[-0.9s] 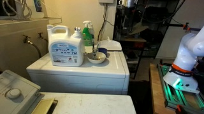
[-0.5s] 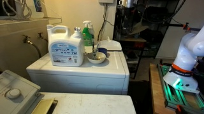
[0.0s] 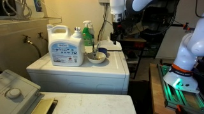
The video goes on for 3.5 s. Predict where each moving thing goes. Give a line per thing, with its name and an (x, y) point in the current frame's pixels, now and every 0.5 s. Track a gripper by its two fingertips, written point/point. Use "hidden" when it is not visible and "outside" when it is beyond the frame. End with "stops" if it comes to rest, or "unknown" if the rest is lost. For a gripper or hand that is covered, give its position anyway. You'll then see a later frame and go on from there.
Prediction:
small blue cup: (102, 52) (102, 52) (102, 52) (102, 52) (102, 52) (103, 48) (107, 45) (110, 45)
gripper: (122, 39)/(115, 44) (122, 43)/(114, 47) (117, 45)/(108, 47) (109, 49)/(102, 49) (106, 52)/(105, 52) (106, 48)/(106, 48) (114, 46)/(114, 46) (116, 46)/(114, 46)

